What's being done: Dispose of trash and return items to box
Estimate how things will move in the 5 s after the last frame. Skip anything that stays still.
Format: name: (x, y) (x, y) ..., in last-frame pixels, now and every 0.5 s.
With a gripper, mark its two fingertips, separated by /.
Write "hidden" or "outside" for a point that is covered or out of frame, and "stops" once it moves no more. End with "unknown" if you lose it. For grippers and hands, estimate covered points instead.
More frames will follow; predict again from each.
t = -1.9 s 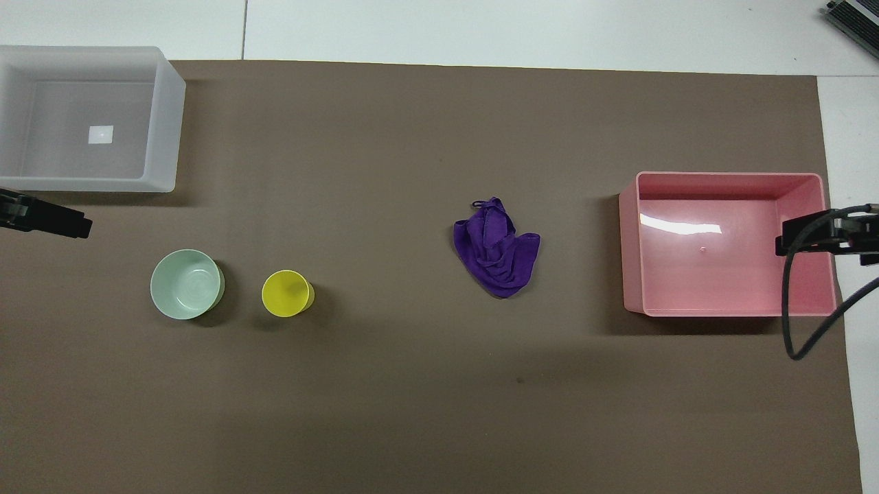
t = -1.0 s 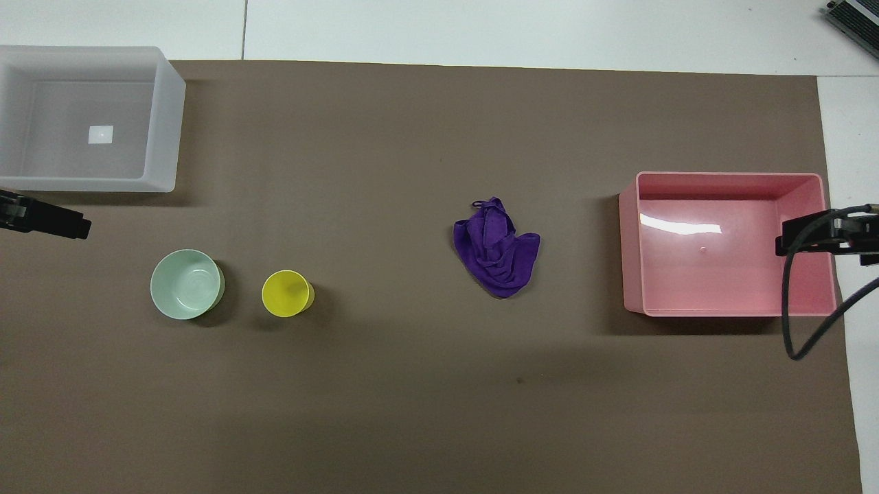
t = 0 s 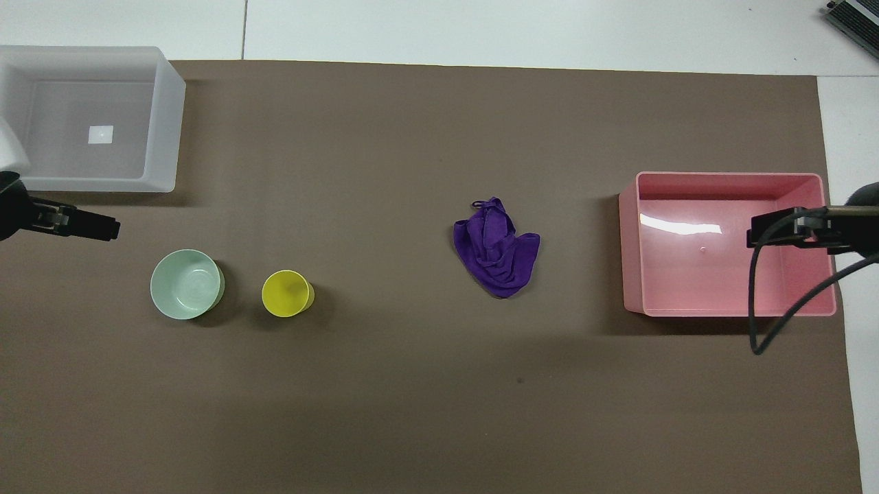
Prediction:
mint green bowl: (187, 284) (187, 284) (187, 284) (187, 284) (187, 284) (184, 277) (161, 234) (109, 153) (76, 102) (87, 98) (98, 114)
purple cloth: (496, 250) (496, 250) (496, 250) (496, 250) (502, 248) (539, 238) (620, 220) (720, 237) (727, 252) (709, 256) (706, 255)
robot's left gripper: (112, 229)/(43, 215) (153, 250)/(94, 238) (159, 270)/(105, 263) (167, 278)/(115, 275) (182, 285)/(135, 285) (171, 285)/(156, 285) (125, 234)/(124, 234) (67, 150)/(66, 150) (29, 97)/(27, 97) (46, 93)/(45, 93) (63, 117)/(62, 117)
robot's right gripper: (824, 245)/(748, 239) (675, 217)/(612, 219) (560, 210)/(510, 216) (517, 228)/(471, 237) (507, 238)/(490, 242) (529, 227)/(523, 227) (629, 200)/(623, 199) (744, 221)/(738, 221) (733, 244)/(727, 244) (727, 243)/(707, 242) (719, 234)/(667, 227)

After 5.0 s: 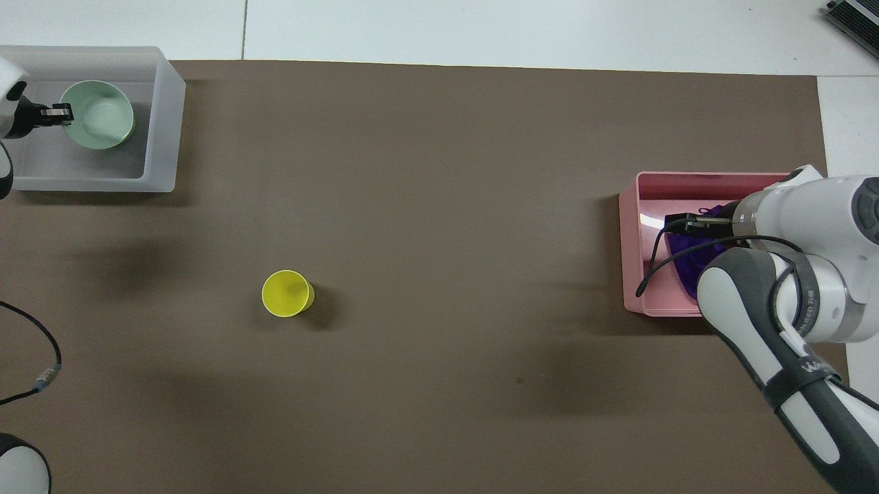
yellow cup: (287, 294) (287, 294) (287, 294) (287, 294) (287, 294) (285, 286) (212, 217) (118, 141) (72, 112) (81, 125) (81, 130)
robot's left gripper: (63, 117)/(62, 117) (68, 115)/(43, 118) (120, 135)/(61, 132) (229, 231)/(174, 225) (284, 285)/(234, 278) (274, 285)/(261, 284) (207, 223)/(206, 223) (80, 133)/(79, 133) (36, 109)/(34, 110) (57, 130)/(55, 130) (72, 137)/(51, 141)
robot's right gripper: (719, 234)/(668, 228) (729, 227)/(670, 217) (821, 229)/(745, 216) outside/(834, 248) outside/(805, 259) outside/(801, 263) stops

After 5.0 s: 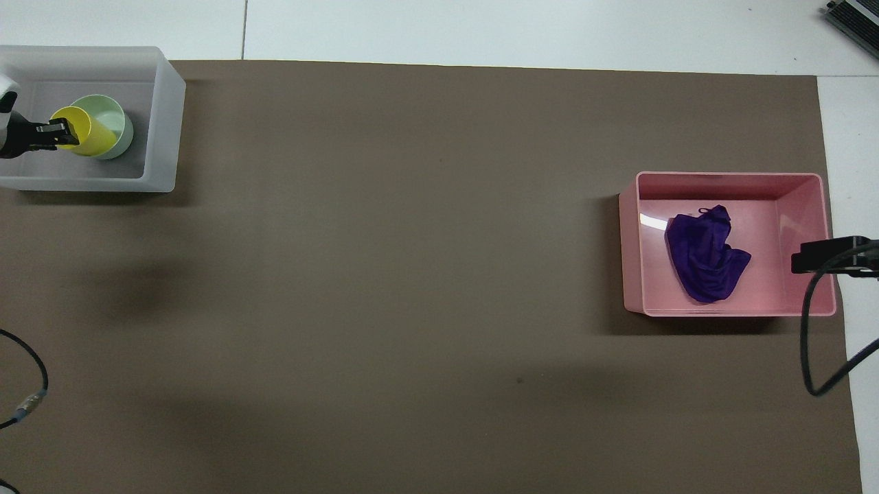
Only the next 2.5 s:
robot's left gripper: (71, 137)/(52, 142) (65, 125)/(7, 129) (126, 158)/(64, 148) (137, 226)/(73, 208) (104, 224)/(34, 206) (102, 223)/(30, 208)

